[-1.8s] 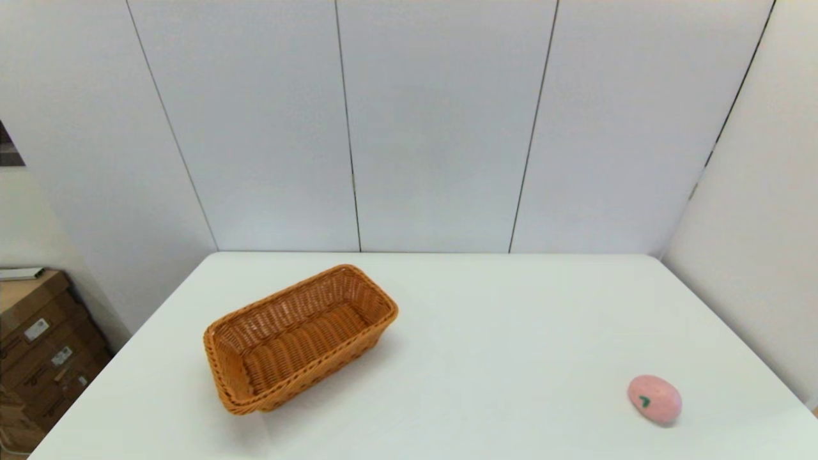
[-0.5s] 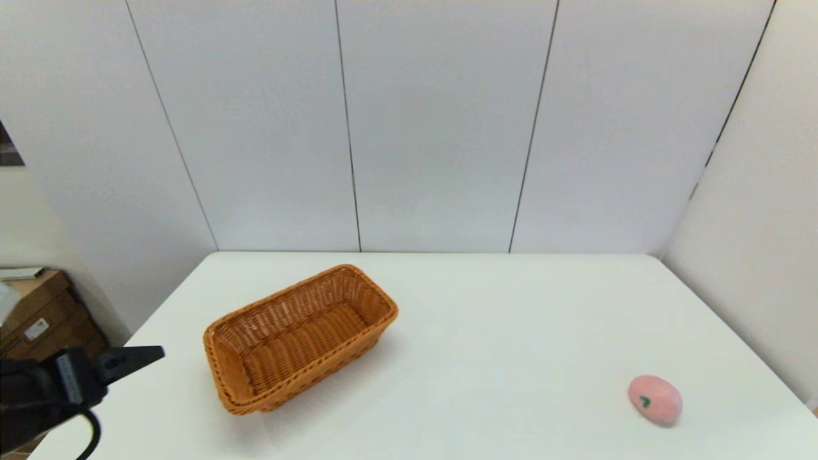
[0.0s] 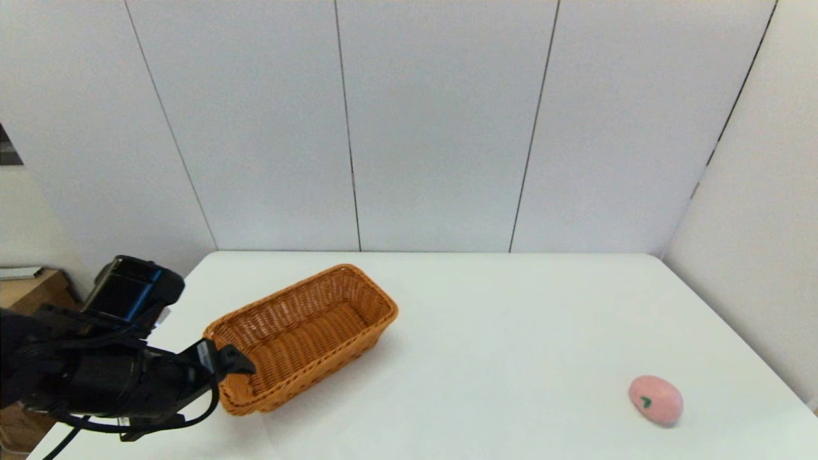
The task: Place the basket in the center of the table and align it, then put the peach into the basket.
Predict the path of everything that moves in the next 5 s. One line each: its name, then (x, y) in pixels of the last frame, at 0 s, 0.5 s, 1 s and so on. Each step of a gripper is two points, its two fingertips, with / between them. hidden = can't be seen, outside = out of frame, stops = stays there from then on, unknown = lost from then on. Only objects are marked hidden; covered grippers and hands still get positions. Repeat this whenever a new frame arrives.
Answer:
brown wicker basket: (299, 341) (299, 341) (304, 342) (309, 342) (314, 342) (376, 336) (431, 338) (459, 350) (464, 355) stops
robot's left gripper: (182, 423)/(250, 374) (201, 413)/(265, 370) (210, 397)/(265, 355) (227, 388)/(254, 367) (236, 368)/(247, 359) (295, 330)/(306, 322) (352, 325)/(362, 318) (378, 335)/(388, 327) (379, 347)/(388, 340) (377, 350)/(391, 339) (368, 355)/(400, 328)

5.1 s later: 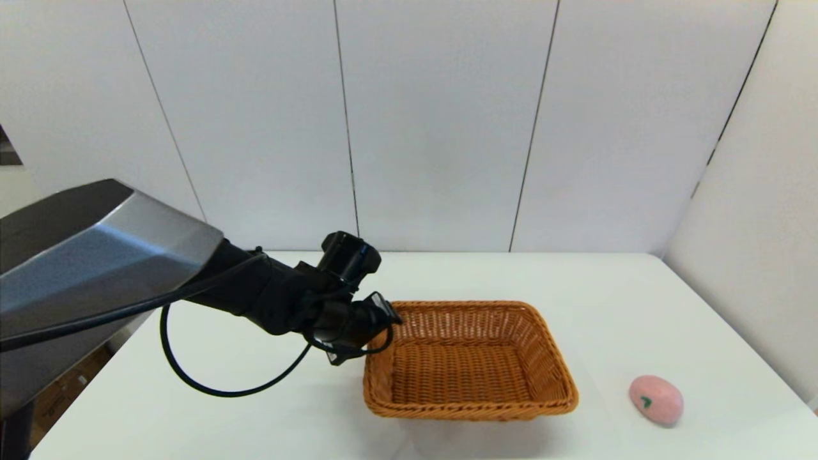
pink peach: (654, 399) (654, 399) (654, 399) (654, 399) (654, 399) (654, 399) (654, 399) (654, 399) (653, 395) (646, 369) (553, 343)
robot's left gripper: (363, 352)/(398, 323) (302, 299)/(354, 268) (63, 289)/(127, 273) outside outside outside stops
robot's right gripper: outside outside outside outside outside outside (640, 412)/(708, 410) (622, 402)/(685, 402) (644, 402)/(676, 402) (654, 368)/(656, 368) (559, 311)/(561, 310)

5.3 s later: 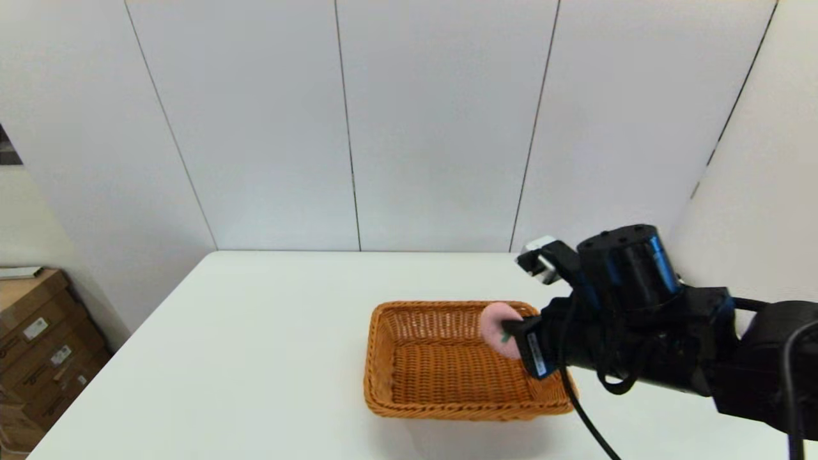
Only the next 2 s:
pink peach: (504, 330) (477, 375) (476, 383) stops
robot's right gripper: (507, 331)/(508, 330) (478, 344)/(508, 329) (527, 286)/(578, 270) (738, 332)/outside outside

